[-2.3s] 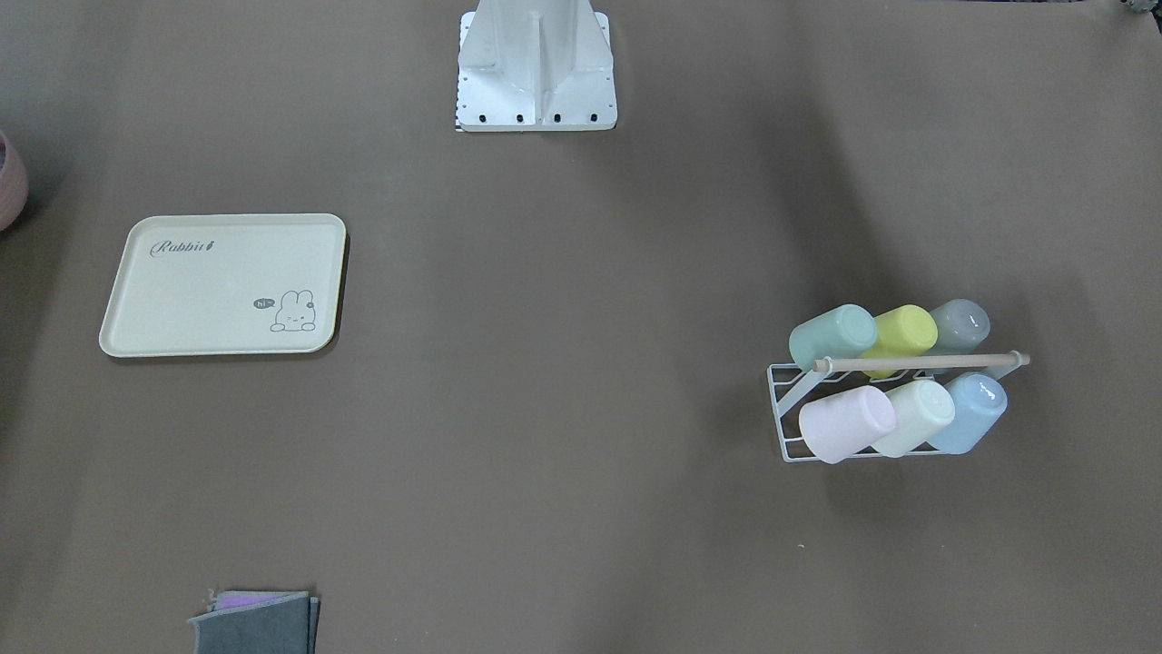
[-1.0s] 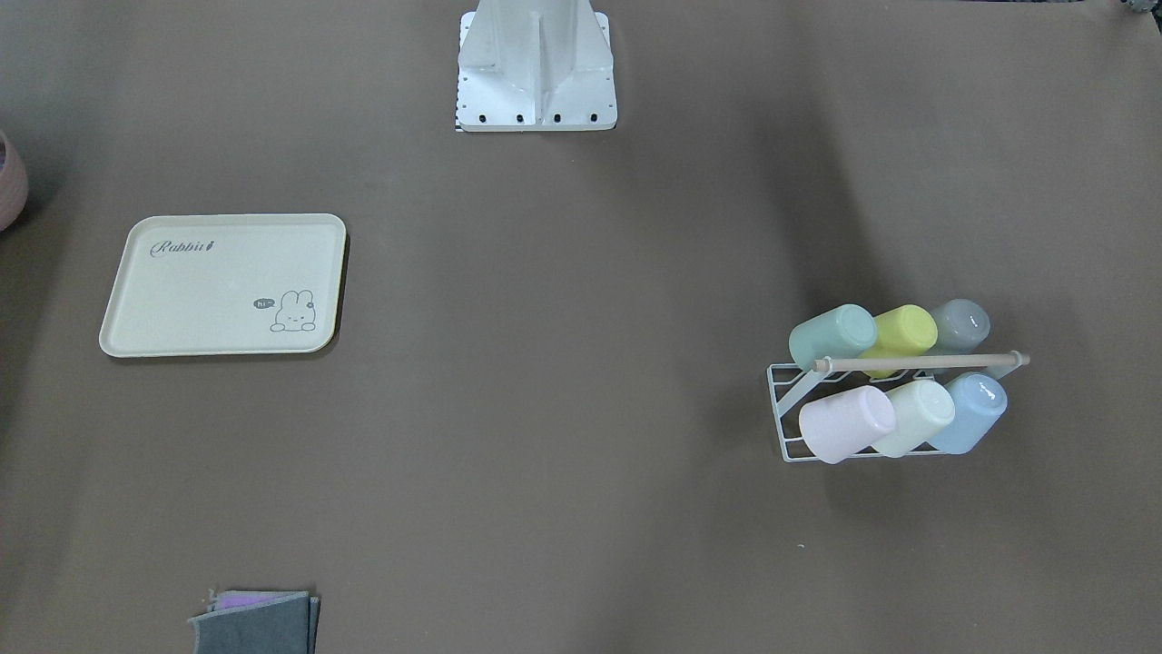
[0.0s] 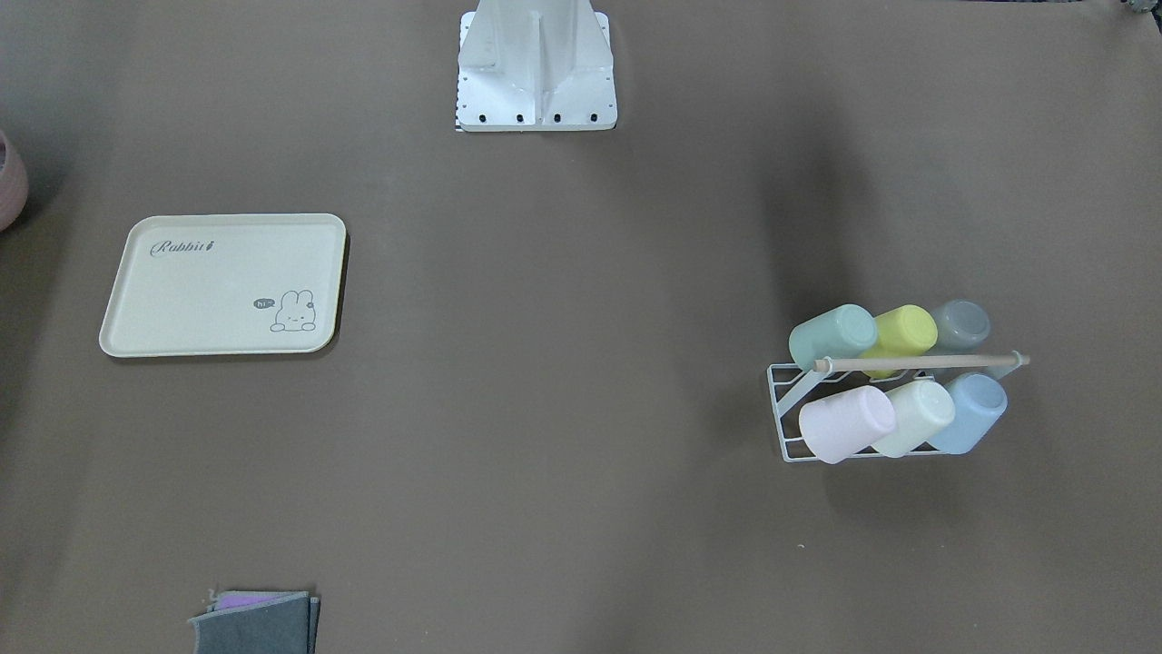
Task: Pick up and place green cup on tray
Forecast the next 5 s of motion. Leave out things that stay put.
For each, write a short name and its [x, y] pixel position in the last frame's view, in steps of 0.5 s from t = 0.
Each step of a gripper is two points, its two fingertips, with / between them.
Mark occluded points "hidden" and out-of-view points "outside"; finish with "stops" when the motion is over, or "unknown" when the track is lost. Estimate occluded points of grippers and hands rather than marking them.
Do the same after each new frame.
robot's left gripper: outside outside/[1126, 219] [1123, 260]/[1043, 234] [986, 218]/[911, 185] [902, 181]/[842, 142] [892, 247]/[860, 195] [853, 302]/[850, 244] [805, 346]/[832, 288] [778, 337]/[810, 282] [790, 333]/[821, 280] [789, 338]/[823, 287]
robot's right gripper: outside outside outside outside [75, 263]/[16, 265] [101, 269]/[45, 272] [129, 277]/[73, 281] [146, 284]/[100, 287] [144, 284]/[105, 287] stops

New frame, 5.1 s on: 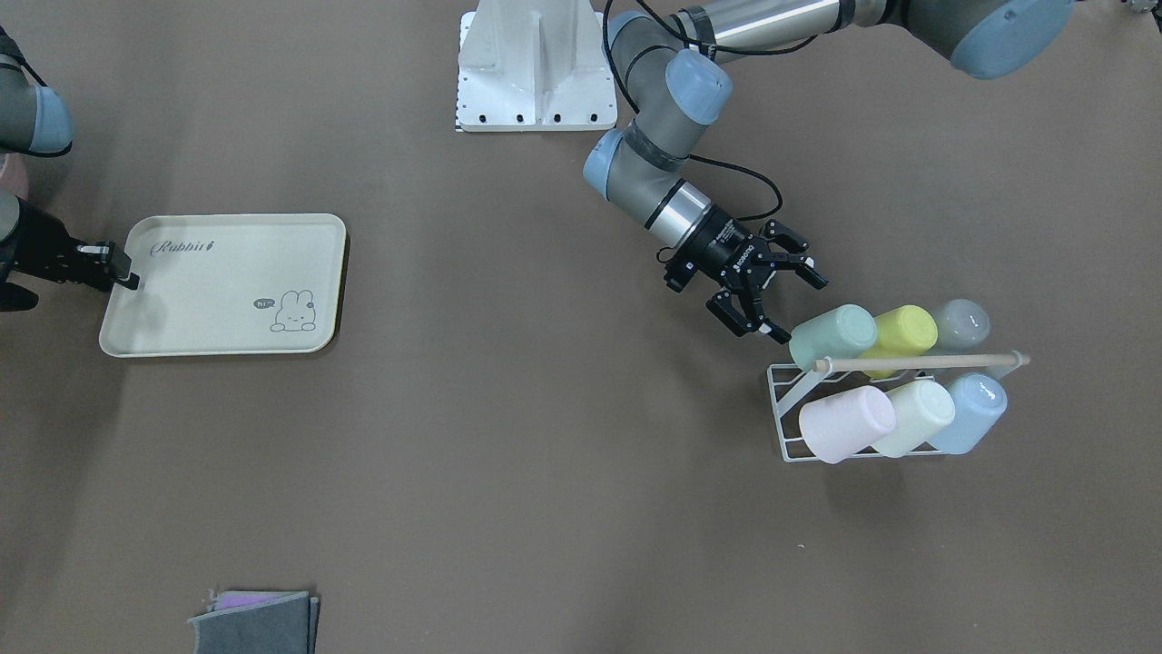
green cup: [833, 336] [833, 336] [833, 336] [833, 336] [833, 336] [833, 336] [832, 336] [826, 329] [804, 299] [782, 270] [738, 265]
white rabbit tray: [225, 285] [227, 286] [228, 287] [225, 294] [218, 309] [211, 324] [299, 354] [386, 376] [451, 371] [515, 365] [538, 363]
robot's left gripper: [790, 340]/[824, 289] [797, 345]/[833, 295] [804, 351]/[842, 301] [810, 356]/[848, 307] [817, 365]/[855, 315] [826, 371]/[863, 321] [836, 371]/[868, 326] [839, 365]/[866, 328] [852, 332]/[880, 293] [822, 289]/[842, 252] [747, 255]/[732, 237]
robot's right gripper: [137, 282]/[109, 284] [136, 283]/[109, 285] [134, 283]/[114, 285] [121, 279]/[119, 280] [89, 287]/[86, 288] [92, 322]/[90, 323] [183, 377]/[181, 377] [267, 372]/[265, 372] [340, 358]/[338, 358] [402, 360]/[399, 360] [432, 352]/[430, 352]

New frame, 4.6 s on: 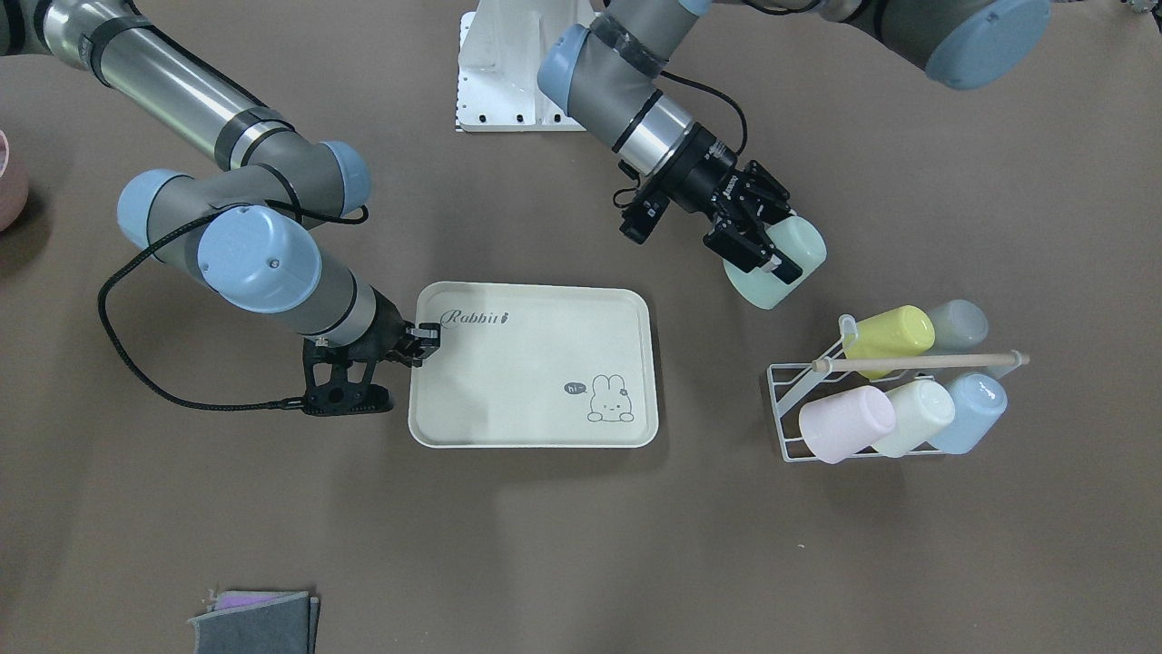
green cup: [775, 262] [723, 267] [671, 272] [619, 291] [569, 326] [551, 349] [546, 361] [545, 358] stops
robot's left gripper: [800, 278]/[812, 244] [728, 251]/[702, 239] [695, 251]/[652, 252] [656, 284]/[607, 288] [584, 338]/[531, 335] [568, 368]/[517, 364] stops
robot's right gripper: [415, 358]/[413, 358] [434, 350]/[432, 350] [436, 349]/[423, 351] [408, 355]/[341, 362] [242, 345]/[169, 350] [60, 337]/outside outside outside outside outside outside

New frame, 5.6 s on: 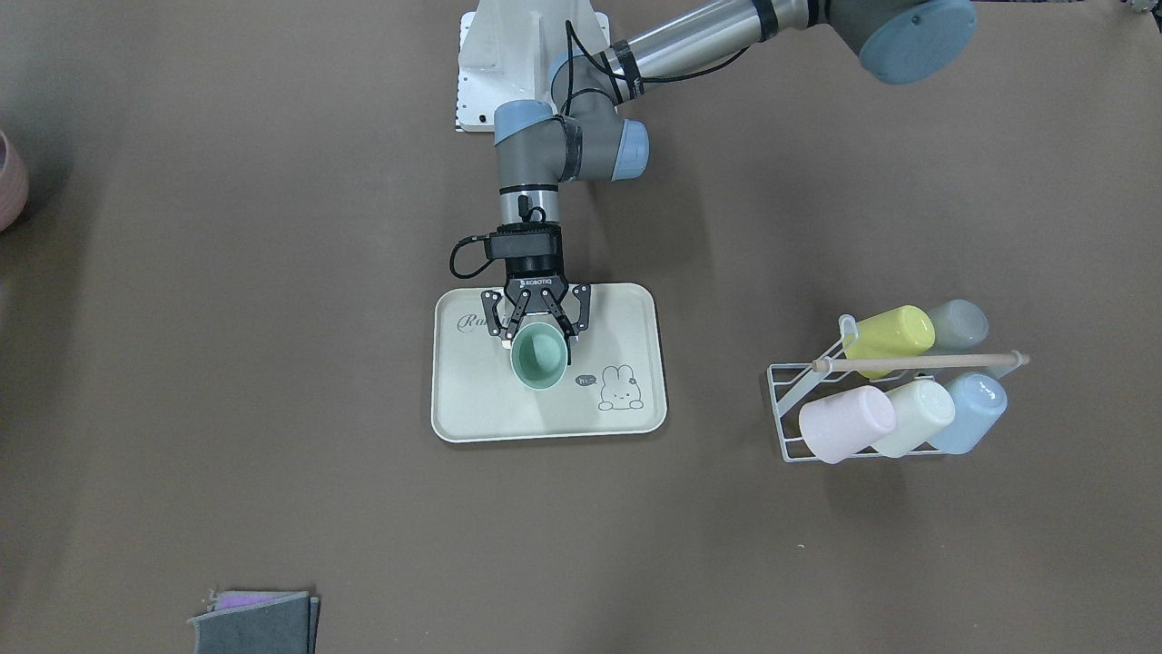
robot's left gripper: [564, 365]/[518, 368] [565, 364]/[519, 367] [567, 359]/[515, 362] [573, 351]/[510, 354] [574, 341]/[508, 342] [572, 325]/[503, 321] [577, 324]/[502, 305] [702, 386]/[621, 361] [951, 425]/[859, 401] outside/[1112, 393] outside

